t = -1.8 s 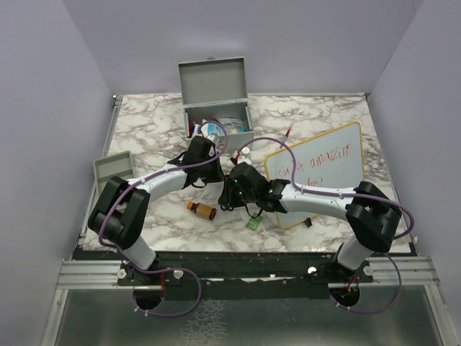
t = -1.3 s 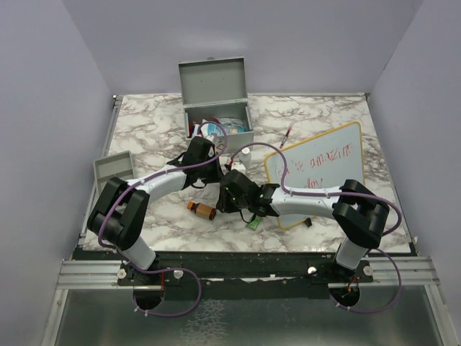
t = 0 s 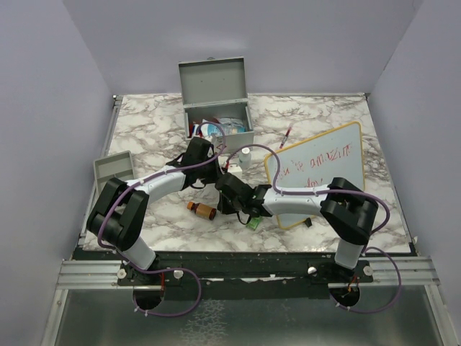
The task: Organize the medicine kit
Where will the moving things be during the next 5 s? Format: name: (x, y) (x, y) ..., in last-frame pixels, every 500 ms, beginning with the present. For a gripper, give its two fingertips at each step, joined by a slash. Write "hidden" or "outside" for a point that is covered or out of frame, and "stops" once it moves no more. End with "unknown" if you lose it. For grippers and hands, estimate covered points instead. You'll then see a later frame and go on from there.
black-handled scissors: (225, 197) (220, 185) (213, 169) (203, 151) (204, 148) (208, 139) (212, 131) (217, 126) (220, 124) hidden hidden
robot's left gripper: (225, 179)/(225, 179) (216, 168)/(221, 166) (184, 146)/(201, 142) (194, 134)/(199, 132) (199, 136)/(199, 136) (196, 122)/(196, 122) (203, 109)/(203, 109) (216, 110)/(216, 110) (213, 120)/(222, 114) (193, 121)/(206, 117) (140, 155)/(154, 149)
robot's right gripper: (219, 207)/(221, 207) (220, 200)/(221, 200) (210, 181)/(210, 181) (209, 168)/(209, 167) (212, 172)/(215, 164) (219, 187)/(231, 160) (230, 181)/(246, 153) (226, 185)/(241, 158) (225, 185)/(240, 160) (222, 182)/(240, 161) (234, 169)/(257, 155)

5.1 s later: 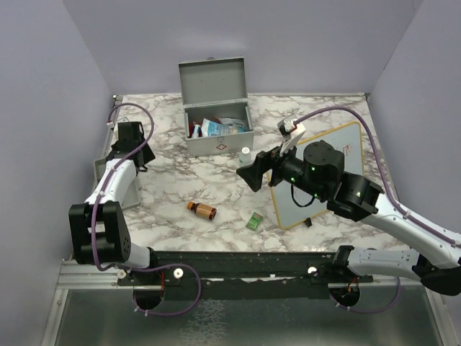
grey divided tray: (117, 182) (117, 182) (119, 184) (122, 169) (149, 134) (193, 106) (216, 109) (223, 115) (222, 116) (221, 115) (220, 113)
robot's left gripper: (134, 163)/(147, 156) (132, 176)/(141, 171) (135, 174)/(136, 174) (135, 164)/(135, 164) (162, 133)/(162, 133) (196, 122)/(196, 122) (214, 120)/(214, 120) (223, 127)/(223, 127) (221, 132)/(221, 132) (220, 125)/(220, 125) (220, 119)/(220, 119)
robot's right gripper: (238, 169)/(261, 155) (240, 171)/(262, 158) (242, 171)/(264, 158) (245, 174)/(267, 162) (259, 170)/(281, 159) (271, 162)/(294, 153) (274, 156)/(299, 150) (273, 154)/(298, 148) (275, 154)/(300, 148) (274, 154)/(298, 149) (271, 155)/(296, 150)

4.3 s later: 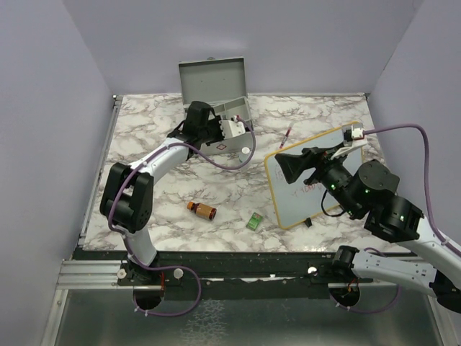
robot's left gripper: (220, 129)/(220, 129) (222, 120)/(222, 120) (218, 122)/(218, 122) (219, 127)/(219, 127) (220, 132)/(220, 132) (220, 125)/(221, 133) (209, 113)/(217, 123) (182, 119)/(206, 127) (180, 178)/(198, 168) (188, 206)/(197, 190) (195, 217)/(205, 200)
robot's right gripper: (277, 153)/(302, 148) (271, 155)/(296, 150) (272, 154)/(297, 150) (272, 154)/(297, 149) (272, 154)/(297, 149) (272, 154)/(297, 149) (272, 155)/(296, 150) (260, 162)/(285, 156) (263, 165)/(288, 160) stops

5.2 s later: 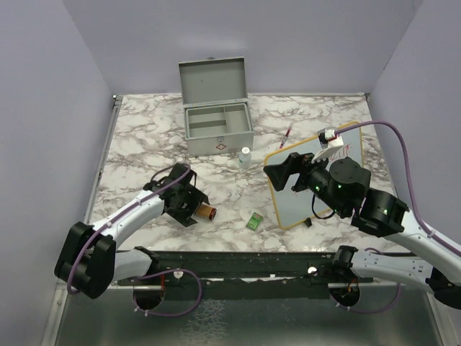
amber medicine bottle: (202, 210) (202, 210) (205, 189) hidden hidden (209, 106) (211, 112) stops
robot's left gripper: (197, 220)/(208, 204) (203, 215)/(210, 207) (203, 190)/(213, 186) (208, 152)/(217, 157) (199, 120)/(204, 129) (196, 104)/(199, 113) (198, 108)/(200, 119) (199, 100)/(206, 116) (191, 93)/(213, 110) (205, 136)/(225, 146) (228, 149)/(246, 159)
robot's right gripper: (266, 166)/(290, 161) (268, 166)/(293, 161) (268, 166)/(293, 161) (269, 166)/(293, 161) (273, 163)/(298, 158) (269, 160)/(296, 155) (270, 157)/(298, 151) (273, 155)/(301, 149) (279, 158)/(305, 152) (275, 161)/(300, 155) (272, 161)/(297, 155)

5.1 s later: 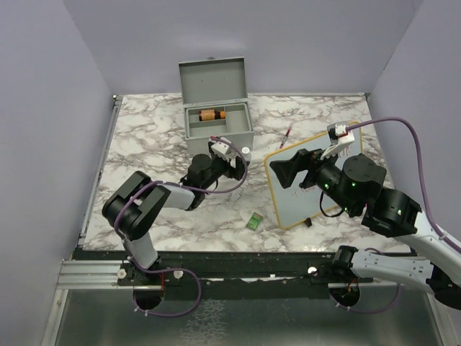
white medicine bottle: (245, 158) (245, 158) (245, 158) (243, 159) (227, 146) hidden hidden hidden hidden (210, 129) (210, 129)
robot's left gripper: (232, 151)/(249, 161) (238, 150)/(253, 158) (242, 152)/(250, 157) (240, 154)/(248, 159) (224, 139)/(234, 144) (192, 115)/(202, 122) (201, 117)/(206, 126) (204, 122)/(209, 132) (206, 120)/(212, 133) (204, 111)/(219, 130) (199, 111)/(221, 126)
robot's right gripper: (272, 161)/(297, 155) (272, 159)/(298, 152) (274, 157)/(299, 151) (277, 157)/(303, 152) (279, 159)/(304, 154) (277, 160)/(301, 155) (276, 161)/(300, 156) (273, 161)/(298, 156) (272, 162)/(297, 157) (280, 164)/(306, 160) (291, 169)/(317, 167)

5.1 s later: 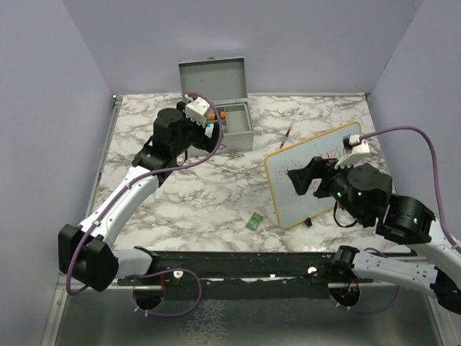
robot's left gripper: (200, 120)/(223, 134) (193, 158)/(214, 165) (158, 160)/(185, 164) (133, 168)/(162, 166) (133, 168)/(162, 166) (133, 168)/(162, 166) (133, 168)/(163, 166) (135, 168)/(164, 167) (135, 168)/(164, 167) (135, 168)/(164, 167) (131, 168)/(161, 166)
robot's right gripper: (289, 170)/(314, 169) (252, 197)/(270, 193) (237, 217)/(256, 206) (239, 226)/(256, 209) (243, 230)/(258, 211) (247, 231)/(260, 214) (247, 229)/(257, 213) (246, 228)/(256, 212) (248, 229)/(258, 214) (248, 226)/(256, 214) (222, 190)/(230, 177)

